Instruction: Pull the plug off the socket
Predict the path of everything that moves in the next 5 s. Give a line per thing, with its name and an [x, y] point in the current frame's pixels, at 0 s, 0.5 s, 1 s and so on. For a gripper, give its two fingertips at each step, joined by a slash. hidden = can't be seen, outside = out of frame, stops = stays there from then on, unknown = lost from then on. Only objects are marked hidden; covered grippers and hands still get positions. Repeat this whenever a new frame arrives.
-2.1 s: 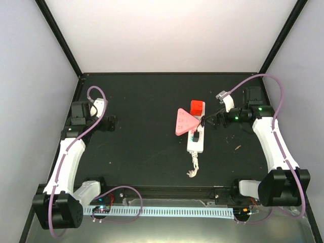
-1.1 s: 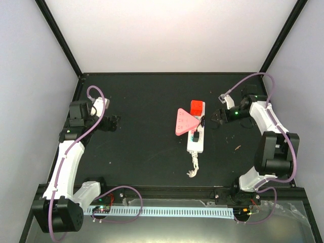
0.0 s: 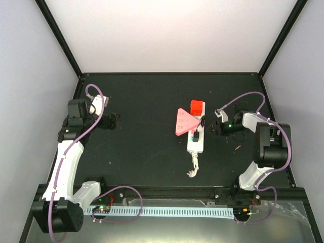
white power strip: [196, 130] [196, 130] [191, 129] [183, 128] [183, 128] [183, 128] [182, 128] [176, 132] [169, 135] [173, 134] [173, 134]
pink triangular adapter: [185, 122] [185, 122] [180, 119] [175, 114] [175, 114] [175, 114] [174, 115] [168, 120] [163, 122] [169, 119] [169, 119]
red cube adapter: [196, 108] [196, 108] [195, 108] [195, 109] [195, 109] [195, 109] [194, 110] [188, 116] [183, 123] [187, 123] [187, 123]
black plug with thin cable: [196, 136] [196, 136] [187, 135] [173, 130] [173, 130] [173, 130] [171, 131] [163, 135] [153, 136] [155, 132] [155, 132]
robot's left gripper: [101, 110]/[119, 115] [102, 111]/[119, 116] [102, 110]/[119, 115] [117, 114]/[130, 125] [143, 136]/[149, 152] [153, 148]/[154, 161] [151, 152]/[151, 156] [139, 157]/[139, 158] [124, 153]/[124, 154] [129, 142]/[130, 149] [127, 135]/[132, 152]
robot's right gripper: [205, 131]/[211, 132] [200, 132]/[206, 133] [188, 134]/[195, 134] [179, 134]/[186, 132] [184, 132]/[191, 125] [202, 116]/[210, 112] [204, 116]/[212, 113] [204, 116]/[212, 114] [203, 120]/[212, 117] [189, 117]/[203, 111] [184, 122]/[200, 115]

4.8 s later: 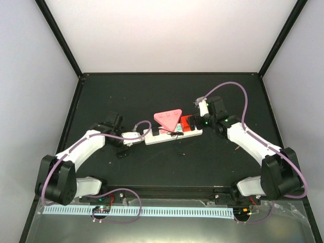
robot's left gripper: [127, 138]/[131, 154] [128, 129]/[134, 146] [130, 126]/[136, 144] [142, 123]/[147, 140] [153, 125]/[156, 138] [155, 126]/[158, 135] [157, 129]/[158, 133] [156, 129]/[157, 133] [156, 129]/[157, 133] [158, 129]/[160, 133] [159, 130]/[160, 134]
robot's right gripper: [187, 121]/[203, 114] [180, 126]/[196, 119] [182, 125]/[194, 120] [182, 124]/[193, 120] [182, 124]/[193, 119] [182, 124]/[192, 119] stops

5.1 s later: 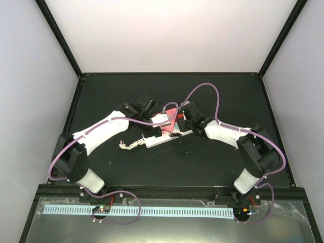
black plug with thin cable: [158, 133] [154, 132] [150, 133] [137, 121] [121, 103] [120, 100] [116, 101] [111, 106] [109, 109] stops
robot's left gripper: [158, 129]/[159, 133] [154, 127]/[155, 132] [150, 129]/[152, 134] [143, 116]/[145, 120] [126, 100]/[129, 103] [117, 94]/[121, 96] [112, 98]/[115, 98] [107, 103]/[110, 103] [104, 106]/[108, 105] [98, 108]/[106, 106] [92, 96]/[104, 99]
robot's right gripper: [180, 122]/[191, 118] [180, 122]/[191, 118] [177, 122]/[194, 115] [177, 115]/[195, 108] [177, 115]/[195, 106] [177, 115]/[195, 107] [177, 118]/[194, 109] stops

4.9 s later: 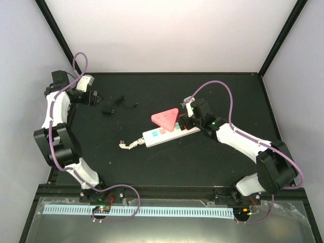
robot's left gripper: [92, 96]/[103, 98] [120, 103]/[131, 115] [139, 122]/[145, 133] [151, 131]/[153, 136] [152, 134]/[153, 137] [152, 135]/[152, 138] [152, 135]/[153, 138] stops
robot's right gripper: [178, 119]/[194, 110] [182, 116]/[199, 108] [181, 121]/[198, 113] [182, 126]/[198, 119] [181, 124]/[195, 119] [181, 124]/[193, 119] stops

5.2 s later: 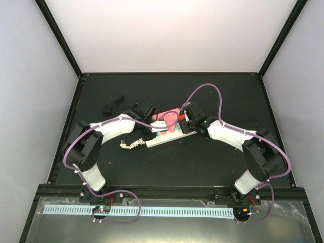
red cube adapter: [186, 121] [186, 121] [186, 120] [186, 117] [189, 110] [188, 99] [180, 96] [168, 102] [160, 107] [159, 108] [158, 109]
robot's left gripper: [154, 134]/[155, 136] [155, 133]/[155, 135] [155, 133]/[156, 135] [156, 133]/[156, 135] [154, 135]/[155, 138] [148, 118]/[155, 135] [143, 105]/[153, 124] [147, 103]/[156, 122] [154, 102]/[162, 119] [155, 102]/[162, 117] [156, 103]/[162, 115]
robot's right gripper: [181, 124]/[192, 120] [182, 124]/[193, 119] [182, 125]/[192, 119] [181, 118]/[192, 113] [186, 114]/[198, 110] [185, 100]/[197, 96] [178, 98]/[188, 95] [164, 103]/[172, 101] [157, 110]/[164, 109] stops

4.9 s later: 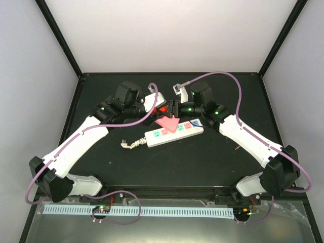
red cube adapter: [159, 108] [156, 112] [127, 114] [107, 122] [102, 128] [102, 129] [102, 129] [102, 129] [103, 129] [102, 128] [101, 126]
robot's left gripper: [156, 103]/[163, 115] [151, 107]/[158, 118] [125, 108]/[134, 116] [102, 117]/[112, 123] [96, 125]/[106, 130] [97, 125]/[106, 129] [96, 122]/[110, 130] [103, 117]/[114, 124] [127, 127]/[131, 134] [134, 132]/[136, 137] [139, 143]/[140, 147]
robot's right gripper: [157, 109]/[164, 109] [159, 106]/[170, 104] [173, 99]/[187, 91] [173, 112]/[185, 102] [173, 122]/[185, 111] [173, 124]/[184, 113] [177, 125]/[188, 116] [186, 136]/[196, 132] [189, 135]/[194, 134] [191, 139]/[193, 139] [190, 135]/[193, 135]

